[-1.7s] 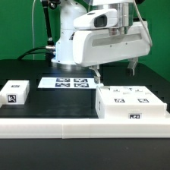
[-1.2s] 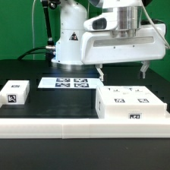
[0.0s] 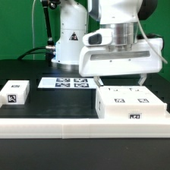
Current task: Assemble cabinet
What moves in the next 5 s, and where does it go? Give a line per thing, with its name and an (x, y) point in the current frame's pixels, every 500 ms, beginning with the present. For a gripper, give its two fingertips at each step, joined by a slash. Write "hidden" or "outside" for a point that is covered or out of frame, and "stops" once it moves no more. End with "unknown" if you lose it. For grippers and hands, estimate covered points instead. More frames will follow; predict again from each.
white cabinet body with doors: (130, 103) (130, 103) (130, 103) (130, 103) (130, 103) (130, 102) (129, 99) (128, 101) (127, 103) stops
gripper: (104, 93)/(136, 91) (105, 93)/(136, 91) (101, 101)/(132, 99) (102, 102)/(133, 100) (110, 102)/(126, 101) (114, 102)/(121, 101) (117, 92)/(119, 92) (119, 77)/(119, 77) (117, 78)/(121, 77) (106, 89)/(129, 87) (102, 93)/(133, 91)

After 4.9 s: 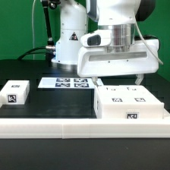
white cabinet body with doors: (127, 103) (127, 103) (127, 103) (127, 103) (125, 102) (126, 98) (126, 95) (126, 91) (125, 89) (124, 87) (125, 90)
gripper: (102, 93)/(133, 91) (99, 99)/(130, 97) (101, 102)/(132, 100) (103, 102)/(128, 100) (111, 101)/(119, 101) (113, 93)/(121, 92) (115, 82)/(123, 81) (116, 74)/(124, 73) (119, 66)/(126, 65) (119, 62)/(127, 61) (120, 56)/(127, 56)

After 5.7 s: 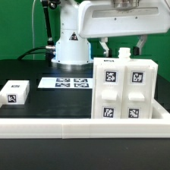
white rectangular cabinet top: (15, 92) (15, 92) (15, 92) (15, 92) (15, 92) (15, 92) (15, 92) (15, 92) (16, 92) (17, 92) (30, 75)
gripper: (114, 57)/(131, 55) (102, 59)/(134, 57) (86, 64)/(118, 62) (75, 64)/(107, 63) (37, 71)/(68, 69) (19, 72)/(50, 71) (1, 78)/(32, 77) (1, 86)/(31, 85) (1, 91)/(31, 89) (6, 91)/(27, 90) (8, 85)/(30, 84)

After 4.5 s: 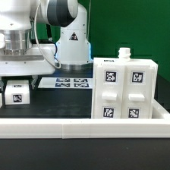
white rectangular cabinet top: (17, 92) (30, 75) (42, 57) (61, 44) (71, 42) (100, 37) (121, 35) (127, 39) (127, 44) (127, 48) (128, 49)
gripper: (6, 91)/(27, 90) (8, 85)/(30, 84) (26, 58)/(48, 57) (58, 39)/(82, 39) (60, 41)/(85, 41) (83, 37)/(110, 35) (109, 37)/(136, 36) (108, 40)/(135, 38) (109, 44)/(136, 42) (109, 50)/(136, 48) (109, 50)/(136, 48)

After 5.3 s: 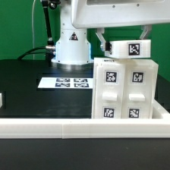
white cabinet body with doors: (124, 91) (122, 91) (121, 91) (124, 91) (127, 91) stops
white rectangular cabinet top: (127, 49) (122, 50) (122, 49) (126, 50) (131, 50) (132, 50) stops
gripper: (109, 50)/(136, 48) (109, 50)/(137, 49) (113, 50)/(139, 50) (123, 51)/(142, 51) (131, 50)/(141, 51) (134, 48)/(145, 49) (134, 37)/(148, 34) (130, 35)/(160, 32) (126, 35)/(166, 30) (123, 37)/(164, 31) (125, 37)/(159, 32)

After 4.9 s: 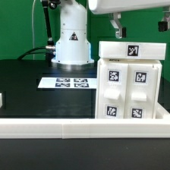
gripper: (124, 37)/(160, 32) (129, 37)/(151, 33) (134, 44)/(138, 39) (131, 53)/(132, 46) (129, 51)/(131, 47) (126, 51)/(134, 47) (121, 51)/(140, 48) (118, 51)/(144, 49) (117, 50)/(146, 50) (119, 52)/(145, 50) (123, 52)/(144, 50)

